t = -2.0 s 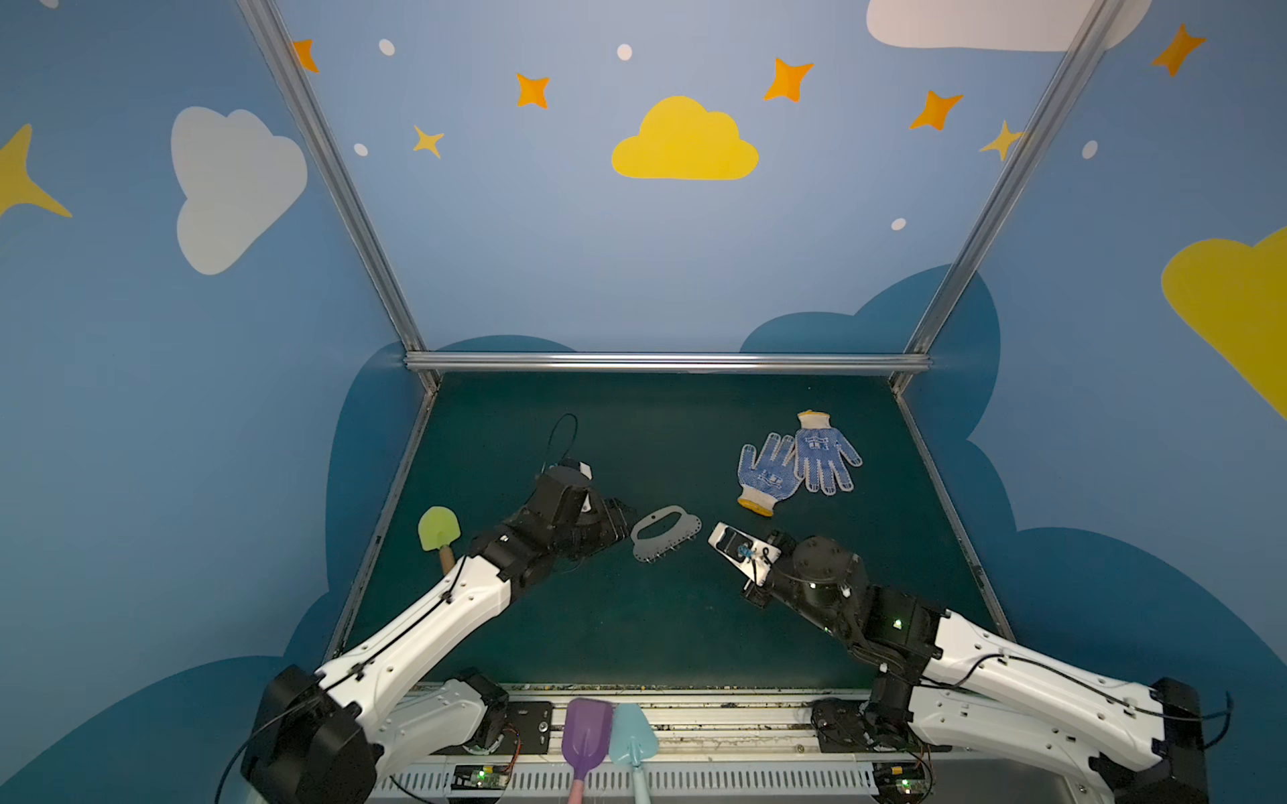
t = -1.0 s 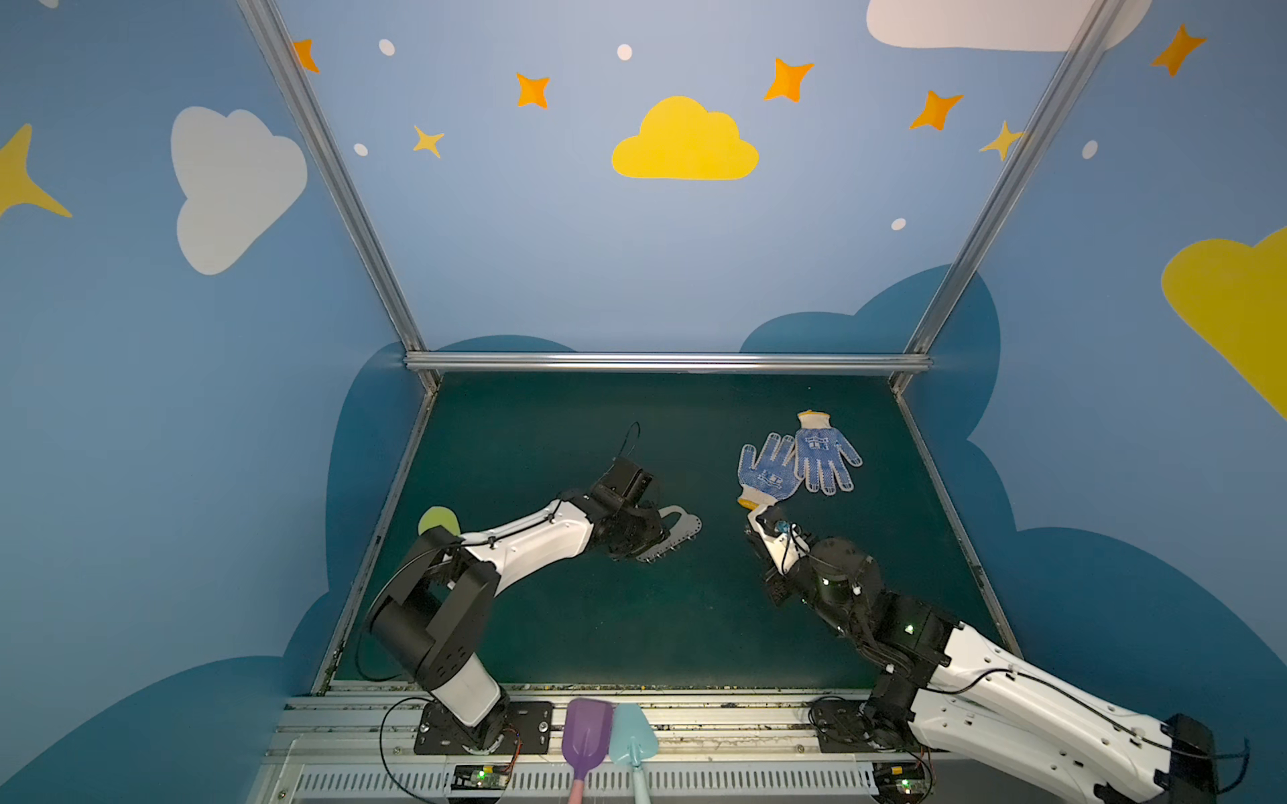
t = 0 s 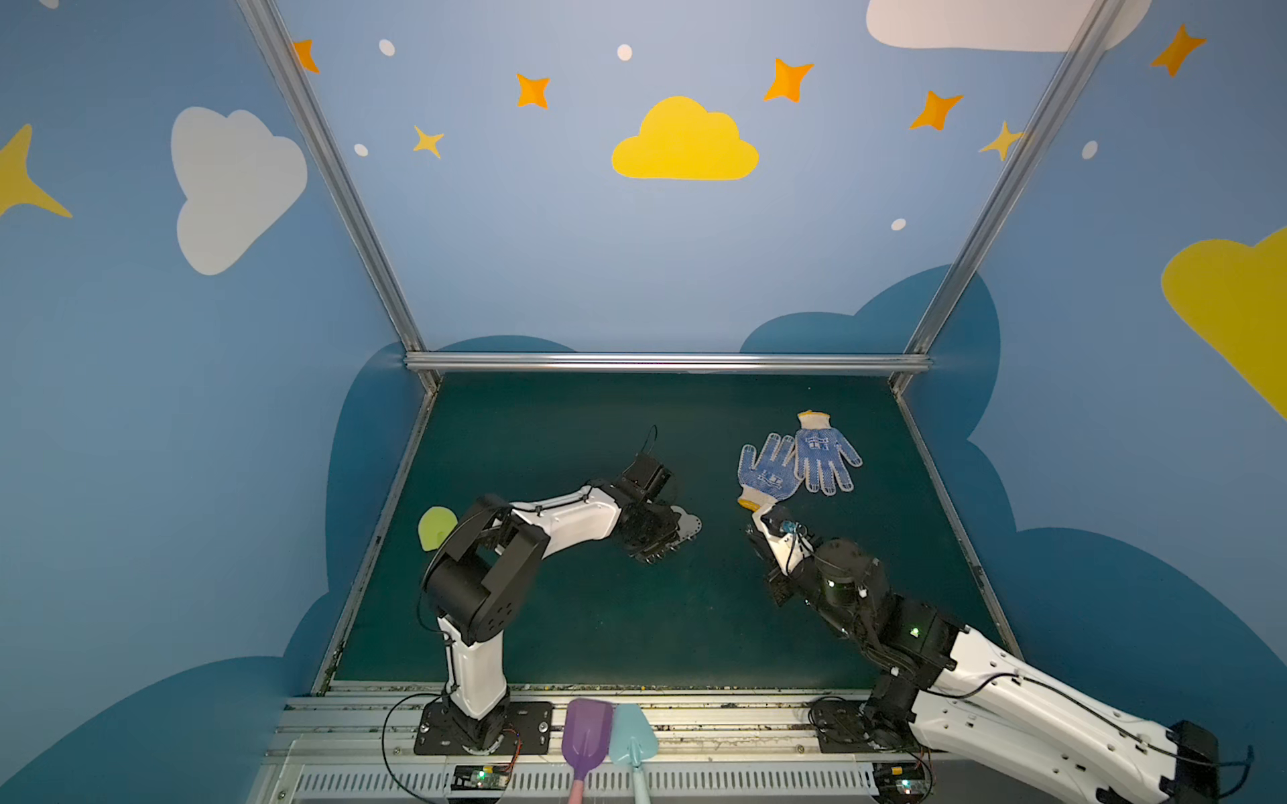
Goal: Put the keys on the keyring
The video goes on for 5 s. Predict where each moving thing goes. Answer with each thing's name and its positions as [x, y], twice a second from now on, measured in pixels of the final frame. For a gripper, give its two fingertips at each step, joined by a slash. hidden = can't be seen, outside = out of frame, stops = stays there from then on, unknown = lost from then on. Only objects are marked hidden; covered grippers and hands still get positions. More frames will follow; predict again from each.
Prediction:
right gripper: [764, 573]/[770, 567] [764, 573]/[770, 567] [764, 573]/[770, 567] [764, 574]/[770, 568] [751, 596]/[757, 590] [733, 603]/[738, 597] [716, 597]/[720, 591] [706, 594]/[710, 588] [699, 592]/[703, 586] [701, 594]/[704, 588] [708, 599]/[712, 593]

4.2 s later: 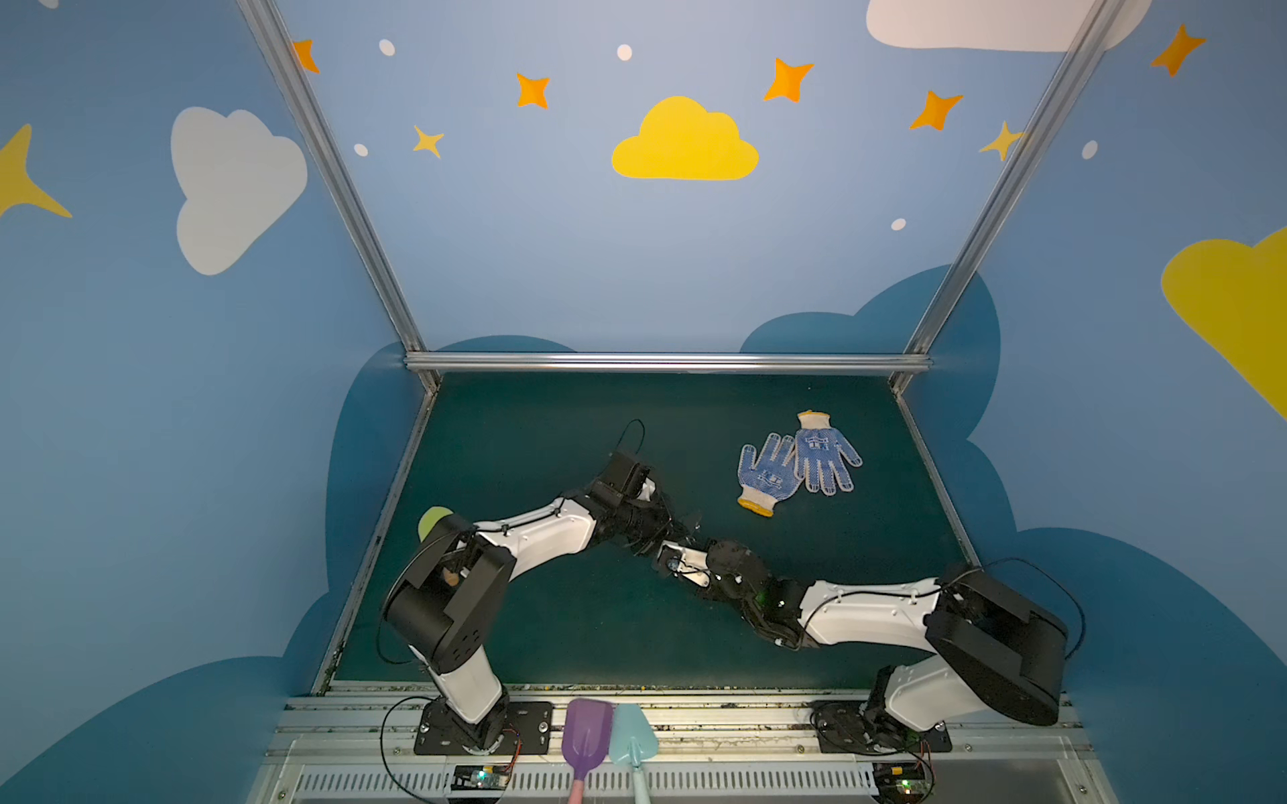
left gripper: [672, 545]/[678, 537] [664, 545]/[671, 534] [656, 545]/[665, 531] [649, 554]/[660, 538] [653, 588]/[670, 572] [665, 591]/[683, 578] [668, 581]/[680, 570] [668, 573]/[677, 564] stops
right gripper: [696, 591]/[700, 585] [704, 596]/[708, 590] [712, 601]/[716, 595] [723, 606]/[727, 600] [740, 611]/[744, 605] [744, 613]/[748, 607] [743, 614]/[747, 608] stops

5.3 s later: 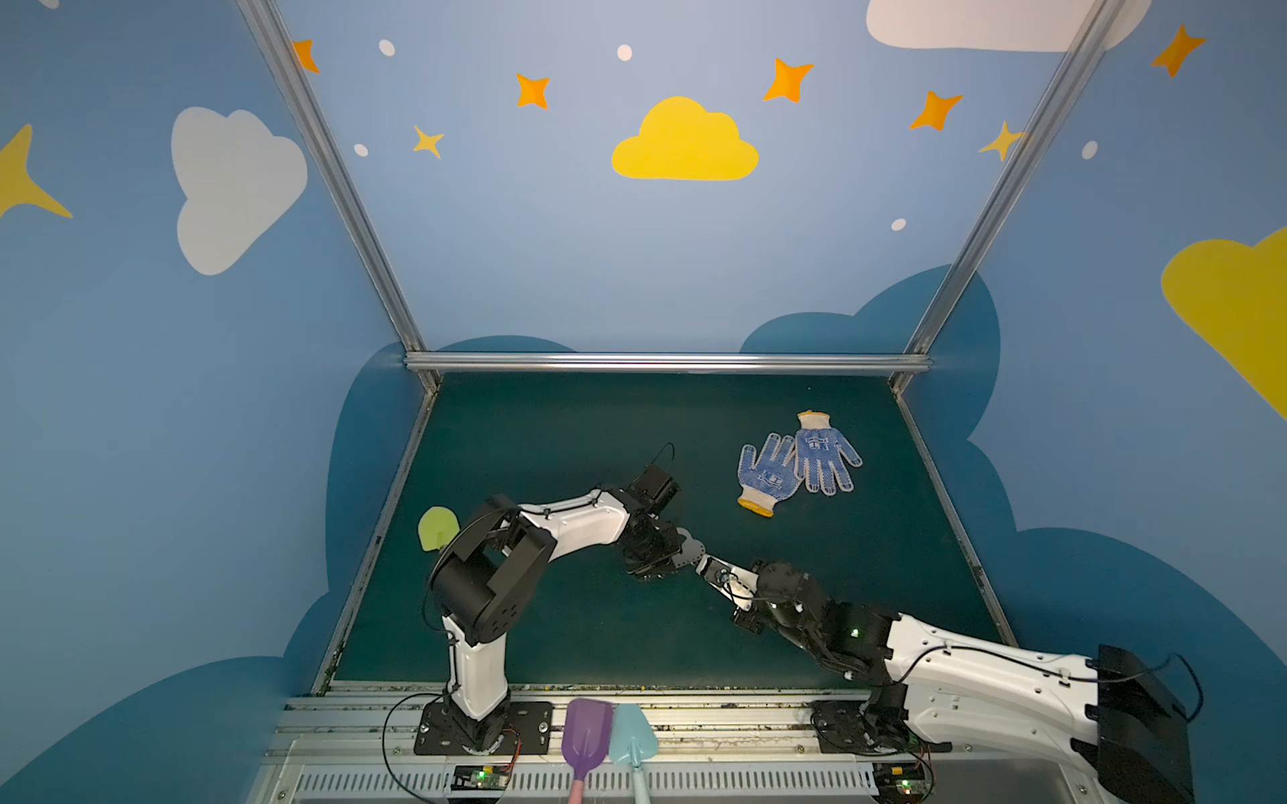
key with blue tag: hidden hidden hidden hidden hidden [719, 601] [700, 594] [686, 584] [684, 578] [684, 571] [686, 565]
right gripper: [734, 617]/[738, 611] [716, 613]/[720, 607] [697, 609]/[701, 603] [702, 607]/[706, 601] [706, 601]/[708, 595] [703, 591]/[703, 585] [688, 582]/[687, 576] [677, 572]/[675, 566] [674, 566]/[672, 560] [675, 559]/[673, 553] [678, 551]/[675, 545]

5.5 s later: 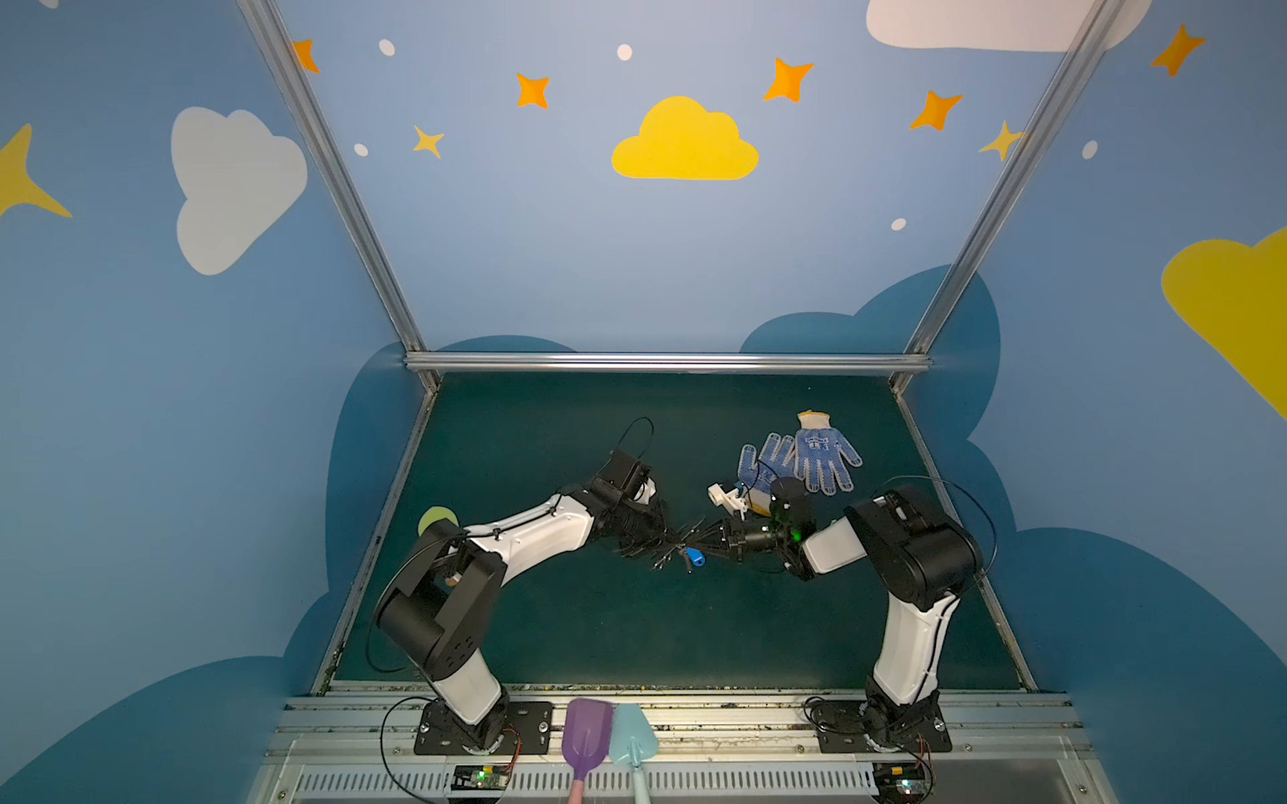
key with blue tag: [692, 557] [692, 589] [689, 586] [684, 583] [686, 578] [688, 575] [691, 571] [691, 573] [687, 575] [682, 577] [688, 567]
right gripper: [686, 547]/[686, 541] [684, 577]/[682, 571] [681, 574]/[679, 568] [676, 571]/[674, 565] [678, 566]/[676, 560] [680, 563]/[678, 557] [683, 559]/[681, 553] [683, 561]/[681, 555] [678, 564]/[677, 558] [674, 567]/[672, 561] [680, 557]/[678, 551]

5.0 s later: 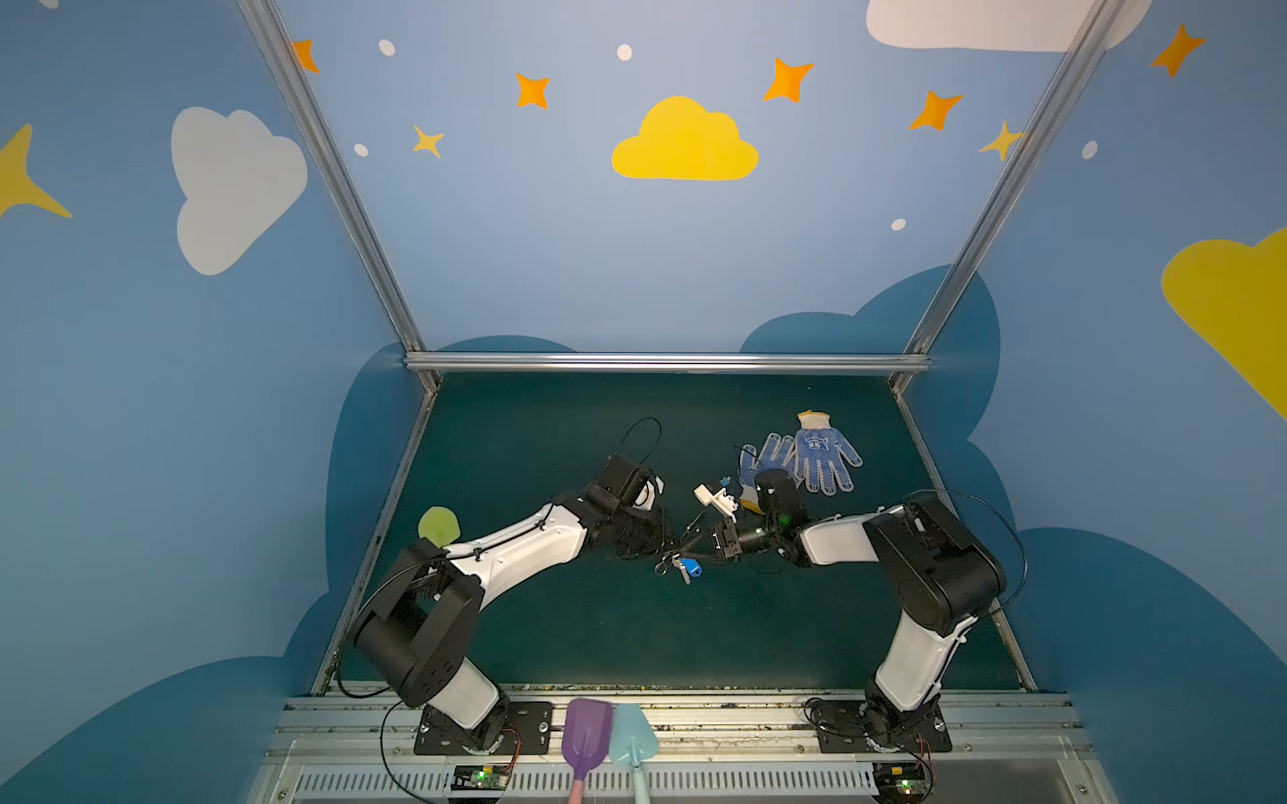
key with blue tag: [688, 567] [694, 563] [702, 571] [706, 576] [704, 572] [704, 565] [710, 581] [708, 583] [707, 581] [700, 578] [695, 575]

